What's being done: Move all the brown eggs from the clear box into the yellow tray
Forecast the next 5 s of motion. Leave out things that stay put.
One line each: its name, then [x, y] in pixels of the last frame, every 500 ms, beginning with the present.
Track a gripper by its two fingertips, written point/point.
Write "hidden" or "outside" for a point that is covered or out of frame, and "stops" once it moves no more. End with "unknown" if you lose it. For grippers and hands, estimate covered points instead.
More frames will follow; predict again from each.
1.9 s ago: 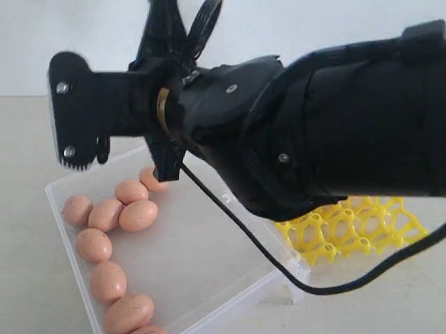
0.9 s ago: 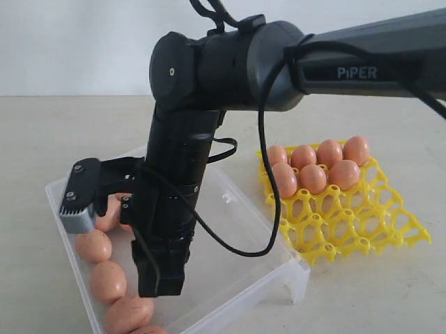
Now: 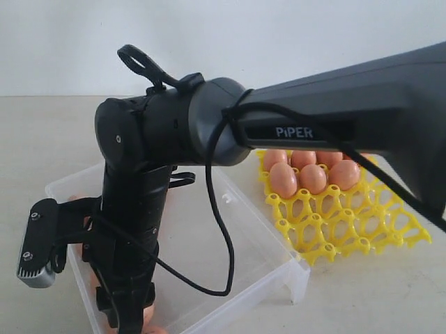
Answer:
brown egg: [129, 314] [129, 314] [111, 261] [312, 137] [442, 109] hidden hidden hidden [373, 83] [364, 132] [372, 143]
brown egg: [148, 333] [148, 333] hidden [133, 333] stops
clear plastic box: [174, 242] [174, 244] [167, 246] stops
brown egg: hidden [105, 215] [98, 221] stops
brown egg: [93, 245] hidden [84, 248] stops
brown egg: [107, 282] [107, 282] [95, 284] stops
robot's right gripper: [116, 323]/[114, 280] outside/[124, 302] [89, 272]/[111, 250] [299, 122]/[322, 122] [433, 116]/outside outside outside outside [360, 83]/[368, 89] [349, 139]/[360, 135] [360, 147]/[371, 142]

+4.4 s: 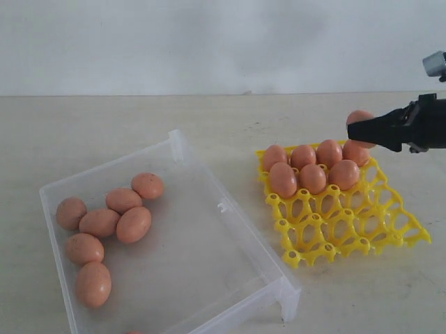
brown egg: [362, 129] [373, 145] [367, 134] [383, 110] [386, 113] [381, 133] [376, 154] [372, 161] [369, 170] stops
robot's right gripper: [351, 131]/[362, 127] [362, 146]/[373, 141] [358, 133]/[366, 131] [374, 84]/[386, 79] [356, 125]/[367, 121] [350, 156]/[362, 150] [365, 157]/[378, 152] [358, 163]/[371, 162] [355, 159]/[371, 158] [371, 90]/[390, 92] [388, 36]/[388, 36]

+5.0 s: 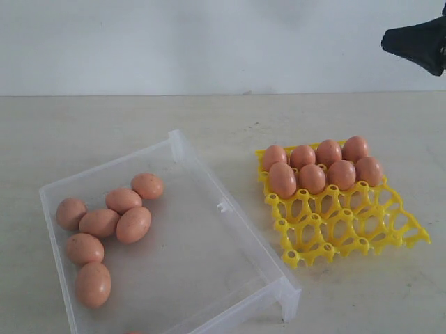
robot's right gripper: [388, 36]/[388, 36] outside outside [288, 96]/[288, 96] [170, 250]/[170, 250] [126, 288]/[128, 248] outside/[116, 301] outside/[102, 308] outside/[114, 329] outside/[114, 328] [63, 301]/[87, 274]

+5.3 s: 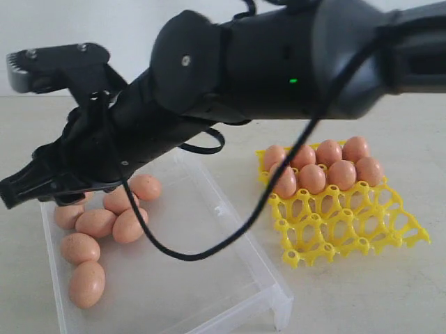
brown egg: hidden [185, 87] [261, 96] [337, 104] [398, 55] [424, 9] [335, 52] [287, 155] [286, 164] [285, 173] [291, 187]
robot's right gripper: [39, 192]/[75, 175] [152, 112]/[189, 82] [304, 248]/[309, 208] [330, 112]/[357, 93] [429, 116]/outside outside [263, 110]/[282, 92] [269, 153]/[284, 147] [266, 201]/[276, 195] [265, 185]/[275, 174] [278, 195]/[290, 184]

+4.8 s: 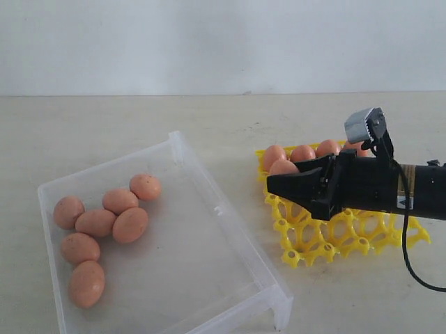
brown egg: [285, 178] [294, 191] [294, 197] [293, 207] stops
robot's right gripper: [269, 182]/[280, 171] [279, 197]/[291, 184] [277, 198]/[293, 180] [272, 149]/[290, 135] [341, 37]/[341, 37] outside [82, 31]/[82, 31] [75, 104]/[75, 103] [160, 165]/[160, 165] [79, 242]/[85, 222] [138, 250]/[131, 219]

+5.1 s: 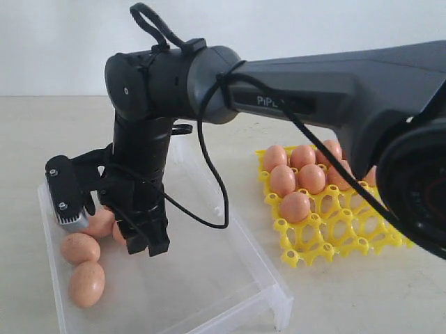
brown egg: [130, 225] [127, 224] hidden hidden hidden [339, 54] [359, 43] [314, 160] [325, 178] [322, 184] [317, 189]
brown egg: hidden [148, 186] [150, 185] [145, 185] [135, 184] [131, 183] [131, 184] [130, 189] stops
robot's right gripper: [135, 249]/[123, 220] [127, 242]/[113, 214] [130, 245]/[124, 220] [102, 263]/[118, 239] [103, 204]/[136, 193] outside [325, 20]/[354, 31] [289, 179]/[303, 163] [313, 183]/[331, 168] [309, 189]/[328, 179] [302, 187]/[320, 179]

